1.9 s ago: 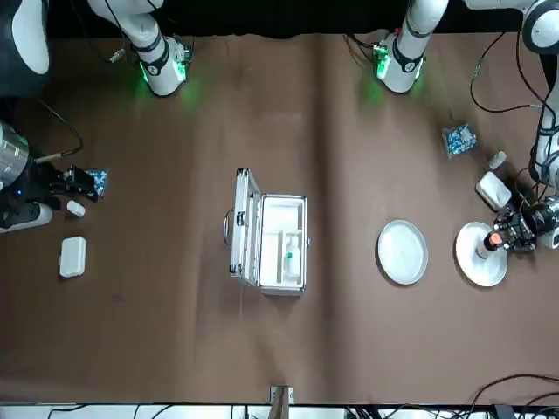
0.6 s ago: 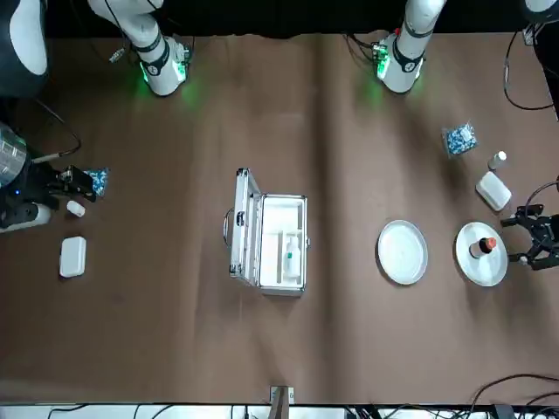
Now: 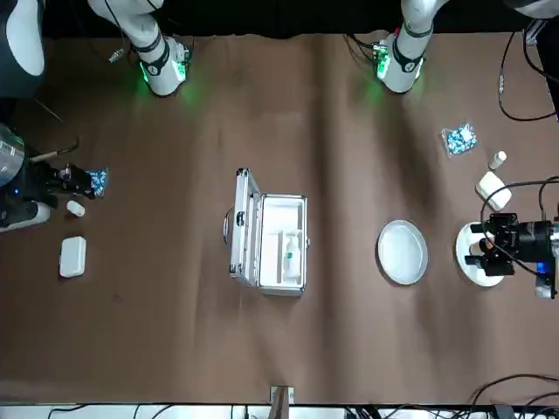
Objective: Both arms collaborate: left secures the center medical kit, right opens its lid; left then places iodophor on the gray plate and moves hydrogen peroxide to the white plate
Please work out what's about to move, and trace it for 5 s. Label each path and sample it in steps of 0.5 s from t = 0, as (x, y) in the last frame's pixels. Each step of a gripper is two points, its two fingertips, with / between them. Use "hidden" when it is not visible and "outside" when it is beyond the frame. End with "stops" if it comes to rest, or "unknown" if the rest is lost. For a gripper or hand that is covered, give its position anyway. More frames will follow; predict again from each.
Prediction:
left gripper: (93, 197)/(57, 206) (93, 196)/(56, 205) (93, 195)/(56, 203) (92, 195)/(55, 203) (91, 195)/(54, 203) (89, 195)/(52, 203) (87, 196)/(50, 203) (84, 195)/(47, 203) (80, 196)/(43, 204) (77, 199)/(39, 206) (74, 199)/(36, 206)
right gripper: (471, 228)/(466, 260) (438, 228)/(430, 253) (405, 228)/(395, 244) (364, 219)/(355, 227) (327, 211)/(318, 215) (307, 218)/(297, 218) (295, 227)/(284, 226) (296, 237)/(284, 235) stops

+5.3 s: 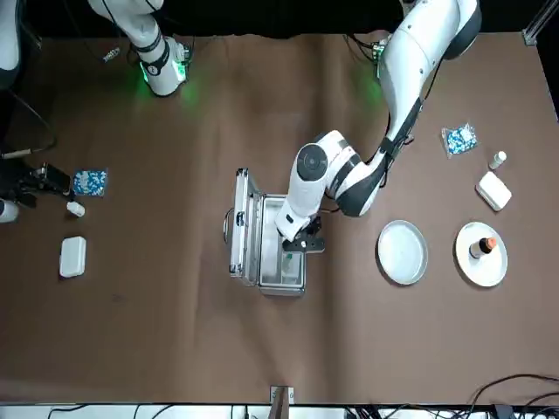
white bottle with green label: (292, 257) (292, 257) (291, 258) (291, 258) (291, 258) (292, 259) (292, 259) (294, 261) (308, 269) (351, 276) (378, 266)
right gripper: (297, 237)/(284, 237) (296, 239)/(284, 238) (296, 240)/(284, 239) (296, 240)/(285, 240) (295, 241)/(286, 241) (295, 242)/(287, 242) (295, 242)/(287, 242) (297, 244)/(289, 245) (307, 251)/(298, 254) (352, 257)/(340, 264) (378, 249)/(369, 255)

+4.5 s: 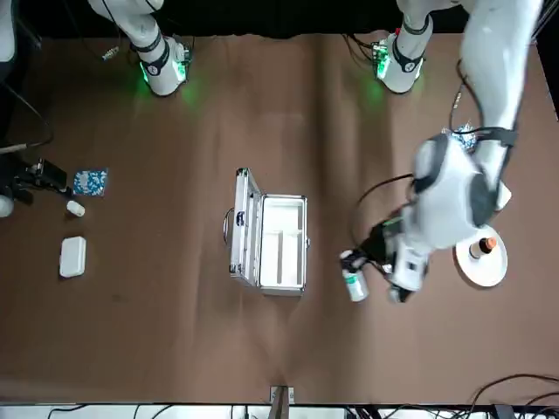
white bottle with green label: (354, 277) (379, 265) (399, 259) (406, 251) (406, 247) (405, 246) stops
right gripper: (355, 258)/(342, 264) (380, 249)/(371, 254) (397, 243)/(391, 252) (404, 235)/(401, 249) (405, 233)/(403, 247) (405, 232)/(403, 246) (405, 231)/(403, 245) (405, 231)/(403, 245) (407, 228)/(404, 249) (418, 224)/(413, 257) (424, 221)/(413, 253)

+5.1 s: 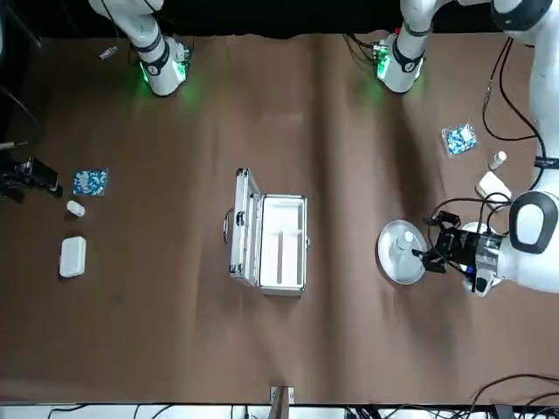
right gripper: (425, 221)/(412, 252) (415, 218)/(396, 243) (417, 220)/(396, 244) (417, 230)/(406, 240) (419, 230)/(411, 238) (422, 227)/(414, 235) (429, 216)/(421, 223) (436, 197)/(428, 203) (441, 187)/(434, 193) (444, 185)/(437, 191) (448, 184)/(441, 189)

